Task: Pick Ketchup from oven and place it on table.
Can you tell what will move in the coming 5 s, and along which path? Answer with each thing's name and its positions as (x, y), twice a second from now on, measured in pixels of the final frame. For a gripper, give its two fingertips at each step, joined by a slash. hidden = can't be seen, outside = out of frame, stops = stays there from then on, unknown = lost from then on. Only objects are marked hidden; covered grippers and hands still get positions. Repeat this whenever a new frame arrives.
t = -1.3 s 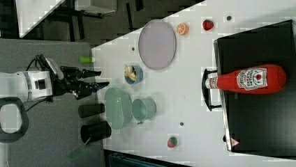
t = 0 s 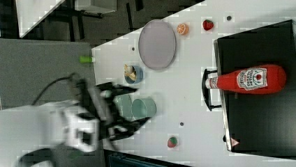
red plush ketchup bottle: (249, 80) (249, 80) (249, 80) (251, 79) (253, 77) (251, 77) (240, 82) (195, 81) (150, 79) (119, 79) (140, 82)
black two-finger robot gripper: (137, 89)/(151, 118) (183, 82)/(193, 114) (217, 68)/(224, 102) (230, 64)/(235, 95) (239, 64)/(243, 91) (241, 67)/(244, 90) (227, 72)/(230, 93) (186, 72)/(192, 91) (144, 72)/(153, 88) (114, 73)/(126, 86) (136, 76)/(147, 89)

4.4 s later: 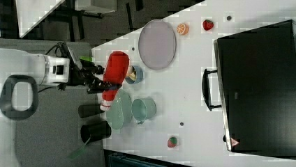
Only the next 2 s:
red plush ketchup bottle: (115, 78) (136, 81) (157, 84) (172, 88) (180, 93)
black two-finger robot gripper: (110, 72)/(122, 86) (132, 76)/(142, 88) (154, 79)/(163, 90) (162, 81)/(172, 93) (162, 82)/(172, 96)

